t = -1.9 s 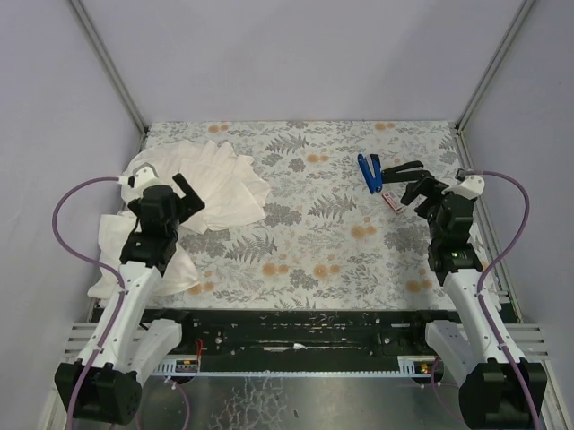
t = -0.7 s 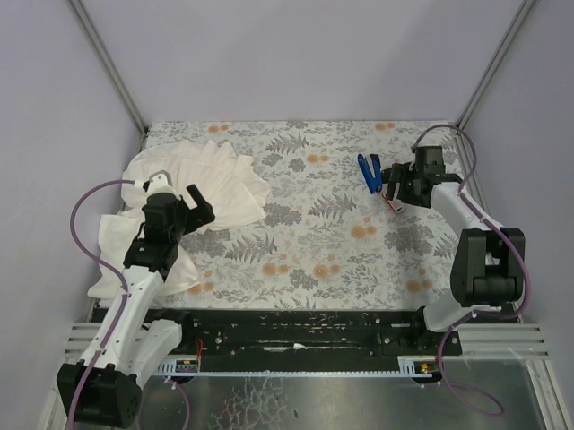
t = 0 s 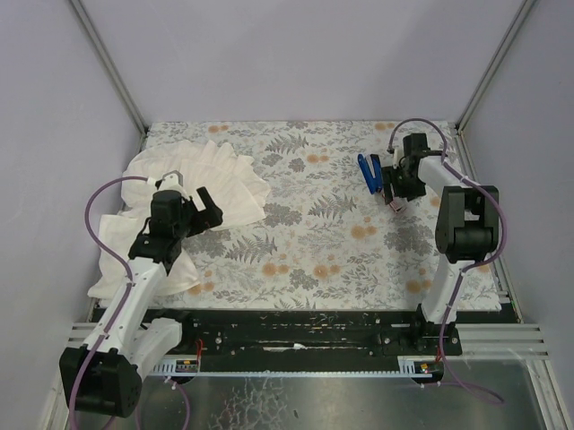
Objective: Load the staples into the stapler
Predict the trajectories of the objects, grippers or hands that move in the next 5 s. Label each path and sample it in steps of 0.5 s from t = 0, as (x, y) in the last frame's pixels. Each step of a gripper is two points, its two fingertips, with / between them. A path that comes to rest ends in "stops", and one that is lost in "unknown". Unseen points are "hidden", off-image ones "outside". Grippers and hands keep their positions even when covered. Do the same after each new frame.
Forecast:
red and white staple box: (393, 202) (393, 202) (393, 202) (390, 204) (377, 204) (313, 244) (310, 249) (309, 250) hidden (309, 248) (309, 244)
robot's left gripper: (193, 220)/(221, 211) (196, 221)/(224, 212) (197, 221)/(225, 212) (198, 221)/(226, 212) (197, 219)/(226, 210) (195, 218)/(224, 209) (194, 217)/(222, 208) (194, 188)/(222, 179) stops
robot's right gripper: (386, 203)/(407, 200) (386, 198)/(403, 193) (383, 202)/(397, 198) (384, 204)/(395, 201) (369, 203)/(381, 199) (304, 245)/(313, 237) (303, 252)/(318, 238) (309, 268)/(326, 263) (296, 267)/(311, 266) (300, 260)/(316, 259) (302, 248)/(320, 245)

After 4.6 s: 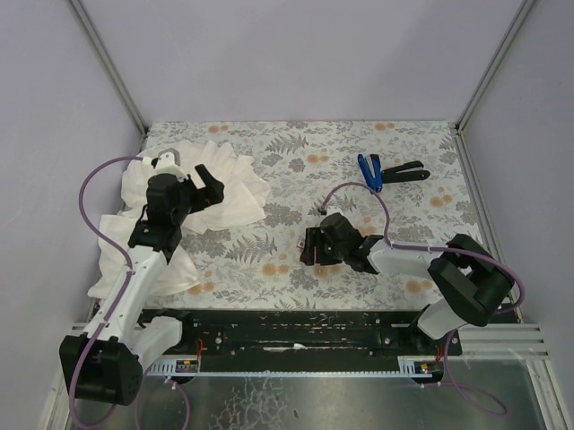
robot's left gripper: (193, 192)/(222, 183) (203, 194)/(231, 187) (284, 200)/(308, 207) (299, 223)/(318, 235) (309, 233)/(321, 246) (310, 253)/(317, 263) (311, 273)/(318, 287) (315, 277)/(321, 288) (316, 277)/(321, 288) stops
robot's right gripper: (301, 258)/(318, 257) (306, 242)/(325, 241) (336, 220)/(355, 220) (344, 242)/(363, 244) (346, 246)/(364, 248) (350, 256)/(368, 260) (345, 270)/(355, 274) (339, 275)/(345, 278) (336, 275)/(339, 277) (336, 277)/(337, 277) (341, 276)/(341, 276)

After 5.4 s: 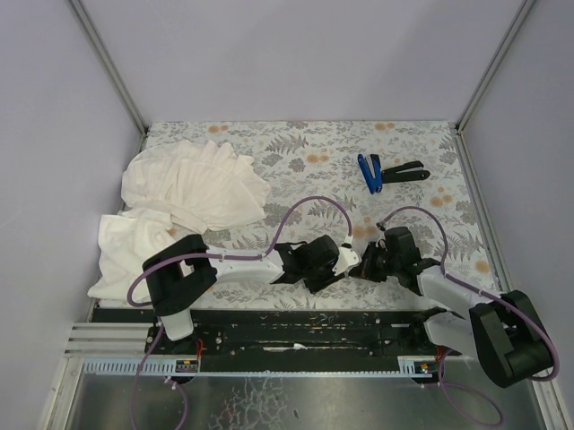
blue stapler: (371, 173) (371, 173) (371, 173) (371, 173) (371, 173) (371, 173) (371, 173) (371, 173) (368, 178) (360, 200) (346, 213)
robot's left gripper: (320, 278)/(324, 287) (320, 277)/(324, 287) (317, 274)/(324, 289) (303, 233)/(322, 259) (211, 165)/(243, 165) (179, 172)/(214, 168) (177, 173)/(212, 170) (177, 173)/(212, 170) (177, 173)/(212, 170) (186, 173)/(220, 171) (250, 185)/(273, 181)
robot's right gripper: (351, 273)/(351, 273) (357, 271)/(357, 271) (362, 271)/(362, 271) (363, 246)/(383, 252) (364, 196)/(385, 198) (371, 169)/(384, 170) (374, 158)/(386, 159) (370, 165)/(382, 165) (364, 170)/(376, 169) (356, 198)/(366, 197) (347, 217)/(358, 215)

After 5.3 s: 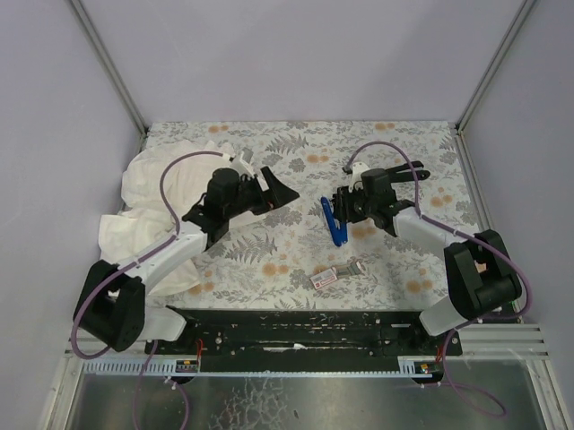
blue stapler: (335, 221) (324, 223) (325, 223) (325, 225) (326, 226) (324, 229) (322, 233) (322, 234) (321, 234) (318, 236) (314, 238)
robot's left gripper: (281, 199)/(297, 193) (306, 203)/(319, 193) (310, 203)/(317, 197) (306, 207)/(311, 202) (308, 207)/(310, 205) (307, 208)/(309, 206) (308, 210)/(308, 210) (307, 210)/(307, 210) (306, 210)/(307, 210) (297, 217)/(298, 216) (281, 234)/(281, 234)
robot's right gripper: (334, 214)/(344, 211) (322, 214)/(331, 210) (322, 215)/(332, 209) (321, 217)/(331, 211) (321, 218)/(331, 212) (314, 222)/(332, 211) (314, 203)/(333, 196) (309, 212)/(328, 209) (316, 211)/(327, 210) (320, 212)/(331, 211) (334, 208)/(342, 209)

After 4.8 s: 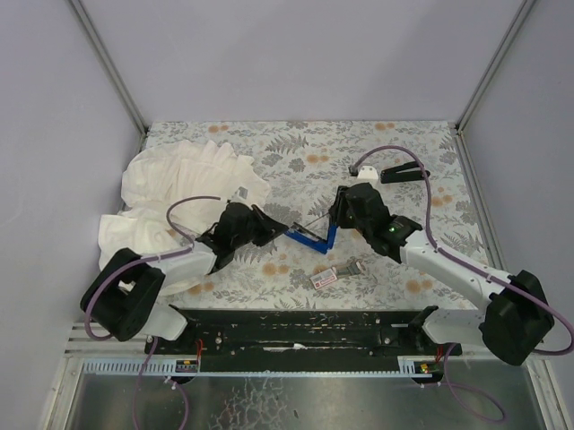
blue stapler: (316, 237) (310, 239) (315, 234) (317, 231) (318, 230) (319, 230) (321, 228) (323, 226) (322, 227) stops
robot's left gripper: (286, 228)/(287, 228) (274, 242)/(275, 242) (261, 260)/(264, 258) (249, 263)/(259, 258) (280, 230)/(299, 235) (287, 243)/(299, 249) (290, 246)/(296, 249) (294, 250)/(299, 253) (295, 252)/(300, 255) (290, 246)/(309, 257) (241, 180)/(268, 180)
robot's right gripper: (332, 209)/(341, 209) (336, 211)/(343, 212) (346, 208)/(351, 210) (356, 193)/(357, 194) (347, 197)/(362, 198) (337, 201)/(354, 201) (351, 200)/(368, 203) (351, 199)/(367, 201) (341, 197)/(352, 198) (345, 197)/(360, 198) (349, 258)/(361, 257)

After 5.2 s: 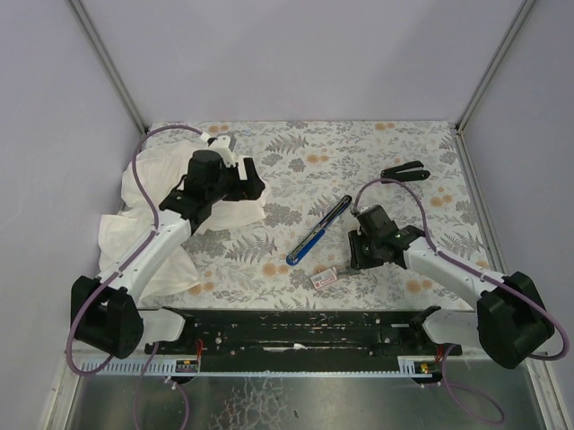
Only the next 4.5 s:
black stapler: (404, 173) (404, 173) (404, 173) (404, 173) (404, 173) (404, 173) (408, 180) (411, 180) (409, 175) (402, 188)
robot's right gripper: (352, 266)/(360, 264) (353, 268)/(359, 266) (354, 267)/(354, 266) (352, 257)/(352, 257) (378, 188)/(400, 194) (387, 169)/(409, 178) (394, 195)/(412, 202) (394, 185)/(415, 192) (394, 171)/(414, 181) (394, 183)/(405, 188)

